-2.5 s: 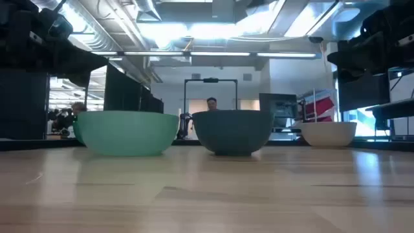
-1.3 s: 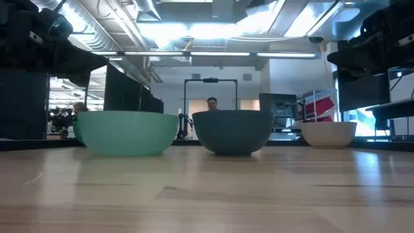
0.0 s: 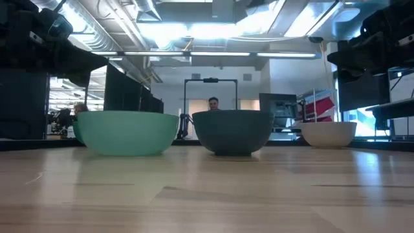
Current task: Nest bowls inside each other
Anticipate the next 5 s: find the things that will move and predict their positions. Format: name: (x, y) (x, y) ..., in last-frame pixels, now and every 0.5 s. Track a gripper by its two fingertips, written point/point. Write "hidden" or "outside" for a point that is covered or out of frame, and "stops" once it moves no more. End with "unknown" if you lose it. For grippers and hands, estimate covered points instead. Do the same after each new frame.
dark green bowl: (100, 133) (100, 133) (100, 133) (100, 133) (100, 133) (100, 133) (100, 133) (101, 131) (107, 122) (113, 113) (138, 68)
robot's left gripper: (105, 63)/(105, 63) (105, 63)/(105, 63) (106, 63)/(106, 63) (109, 38)/(109, 38) (104, 6)/(104, 6) (116, 32)/(123, 29) (119, 88)/(126, 89) (110, 112)/(117, 113) (102, 130)/(108, 132) (114, 117)/(114, 117) (143, 62)/(143, 62)
robot's right gripper: (329, 58)/(329, 58) (329, 58)/(329, 58) (329, 58)/(329, 58) (325, 61)/(325, 61) (319, 61)/(319, 61) (315, 54)/(315, 54) (316, 48)/(316, 48) (316, 51)/(316, 51) (316, 51)/(316, 51) (316, 58)/(316, 58) (316, 59)/(316, 59)

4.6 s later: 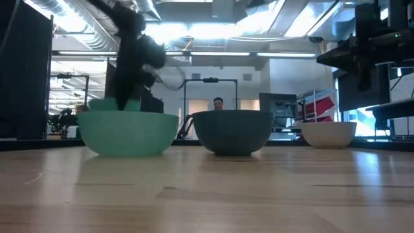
dark green bowl: (115, 111) (139, 71) (143, 90) (132, 120) (131, 125) stops
dark blue bowl: (233, 131) (233, 131) (233, 131) (233, 131) (233, 131) (233, 131) (233, 131) (226, 114) (214, 86) (160, 80) (139, 87)
robot's left gripper: (119, 110)/(119, 110) (140, 55)/(140, 55) (140, 87)/(140, 87) (130, 117)/(130, 117) (126, 118)/(124, 119) (202, 53)/(199, 47) (210, 97)/(200, 96) (214, 132)/(204, 134) (207, 96)/(207, 96) (154, 70)/(154, 70) (138, 86)/(138, 86)

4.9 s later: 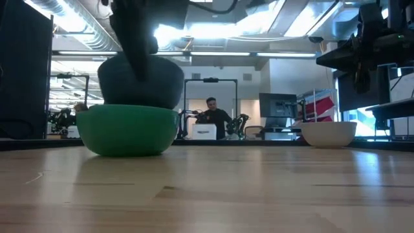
dark blue bowl: (141, 83) (131, 105) (130, 120) stops
cream bowl: (328, 134) (328, 134) (328, 134) (328, 134) (328, 134) (328, 134) (328, 134) (315, 123) (282, 95) (249, 68) (195, 44)
robot's left gripper: (141, 81)/(141, 81) (130, 101)/(130, 101) (165, 62)/(165, 57) (203, 70)/(205, 69) (183, 92)/(182, 90) (157, 76)/(156, 73) (142, 70)/(142, 67) (139, 68)/(139, 65) (139, 67)/(139, 67) (127, 71)/(127, 71) (105, 77)/(105, 77)
robot's right gripper: (316, 62)/(316, 62) (316, 61)/(316, 61) (316, 61)/(316, 61) (317, 37)/(317, 37) (319, 58)/(319, 58) (312, 98)/(320, 100) (309, 116)/(316, 118) (319, 133)/(321, 133) (309, 126)/(309, 126) (255, 74)/(255, 74) (193, 25)/(193, 25)

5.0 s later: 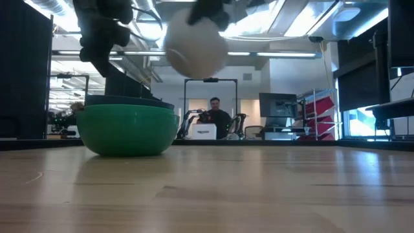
cream bowl: (195, 44) (149, 61) (142, 82) (136, 87) (136, 87) (138, 93) (136, 108) stops
robot's left gripper: (105, 77)/(105, 77) (102, 76)/(102, 76) (102, 76)/(102, 76) (102, 76)/(102, 76) (102, 76)/(102, 76) (103, 76)/(103, 76) (102, 75)/(102, 75) (76, 77)/(76, 76) (27, 46)/(14, 37) outside outside
robot's right gripper: (193, 25)/(193, 25) (136, 30)/(136, 30) (125, 54)/(125, 54) (118, 47)/(127, 60) (123, 50)/(133, 66) (128, 78)/(137, 90) (123, 36)/(132, 48) (194, 1)/(197, 10) outside outside outside

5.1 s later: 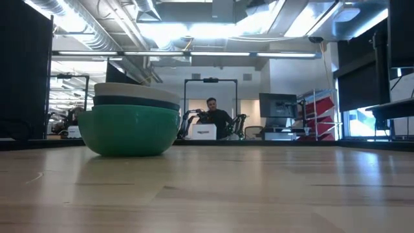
translucent pink bowl: hidden hidden hidden hidden (106, 39) (141, 72) (133, 88) hidden hidden hidden hidden
robot's left gripper: outside outside outside outside (141, 50)/(141, 50) (141, 70)/(141, 70) (139, 96)/(139, 96) (140, 100)/(139, 97) (153, 86)/(153, 85) (156, 52)/(153, 48) (138, 77)/(132, 72)

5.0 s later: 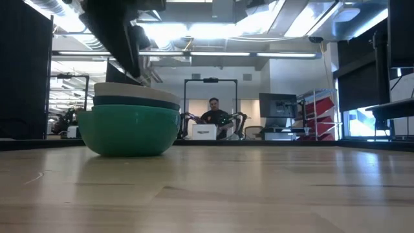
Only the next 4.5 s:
orange cup: hidden hidden hidden hidden hidden (298, 60) (267, 93) (267, 120) stops
robot's left gripper: (138, 77)/(132, 72) (153, 69)/(147, 64) (153, 69)/(147, 64) (144, 74)/(138, 69) (137, 71)/(129, 66) (116, 64)/(108, 61) (115, 58)/(107, 53) (113, 58)/(106, 54) (112, 59)/(104, 55) (82, 62)/(80, 62)
robot's right gripper: outside outside outside outside outside (298, 61)/(298, 61) (259, 104)/(259, 104) (265, 125)/(265, 126) (258, 120)/(260, 124) (253, 45)/(254, 51)

